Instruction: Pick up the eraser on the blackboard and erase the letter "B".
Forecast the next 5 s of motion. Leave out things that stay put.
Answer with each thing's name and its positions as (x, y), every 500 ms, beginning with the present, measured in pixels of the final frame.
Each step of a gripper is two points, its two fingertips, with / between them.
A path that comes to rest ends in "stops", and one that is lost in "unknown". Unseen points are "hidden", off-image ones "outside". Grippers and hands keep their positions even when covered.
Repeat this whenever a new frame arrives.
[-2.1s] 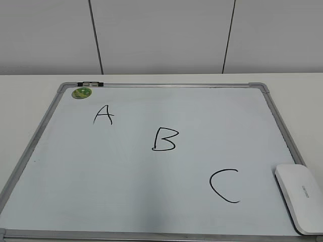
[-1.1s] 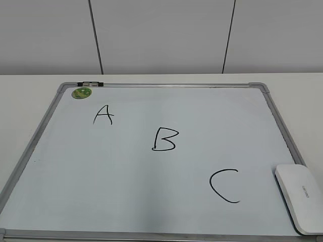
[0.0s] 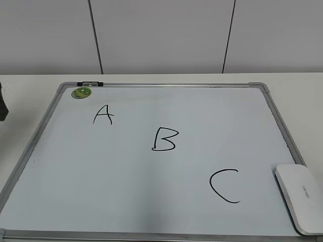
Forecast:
left gripper: (3, 120)/(0, 121) (25, 130)/(5, 130) (33, 137)/(13, 137) (35, 142)/(19, 142) (34, 143)/(20, 143) (31, 142)/(18, 142) (35, 141)/(22, 142) (36, 143)/(25, 143) (36, 142)/(31, 144) stops

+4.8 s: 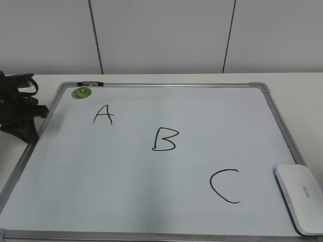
white rectangular eraser: (303, 198) (303, 198) (303, 198) (303, 198) (303, 198) (302, 196) (300, 156) (262, 130) (209, 121) (196, 124) (191, 128)
right gripper: outside (312, 210)/(322, 210) (300, 196)/(322, 197) (291, 200)/(322, 199) (284, 203)/(322, 201) (285, 202)/(322, 199) (286, 162)/(322, 159) (246, 136)/(283, 128) (195, 126)/(227, 115) (184, 130)/(213, 118) (180, 135)/(207, 122)

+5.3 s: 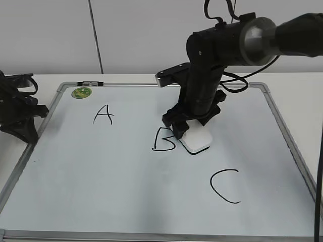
white rectangular eraser: (189, 131) (158, 144) (147, 142) (169, 128) (183, 123) (160, 135) (164, 135) (193, 121) (190, 123) (182, 127) (165, 134)
right gripper: (178, 138)/(203, 125) (148, 152)/(172, 137) (139, 150)/(161, 134) (161, 135)/(183, 120) (175, 130)/(197, 115) (153, 143)/(174, 127) (156, 143)/(177, 127) (184, 128)/(206, 114) (181, 131)/(203, 115) (174, 135)/(196, 119) (157, 144)/(178, 126)

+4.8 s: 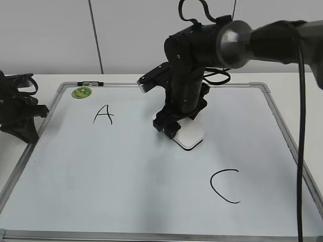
white rectangular eraser: (179, 129) (152, 140) (173, 128) (196, 120) (224, 112) (252, 104) (265, 115) (278, 126) (282, 135) (281, 137) (281, 137)
right gripper: (171, 138)/(192, 121) (145, 151)/(164, 131) (166, 137)/(186, 120) (188, 129)/(209, 111) (213, 119)/(240, 105) (239, 111)/(271, 100) (251, 120)/(284, 113) (264, 129)/(297, 126) (268, 137)/(302, 136) (266, 140)/(301, 139) (280, 117)/(313, 114)

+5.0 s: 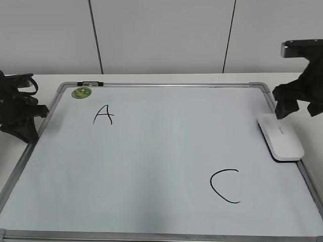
left gripper: (36, 142)/(31, 144) (46, 127)/(20, 130) (22, 72)/(2, 75) outside outside outside outside outside outside outside outside
right gripper: (279, 118)/(312, 115) (295, 101)/(322, 98) (321, 72)/(322, 70) outside outside outside outside outside outside outside outside

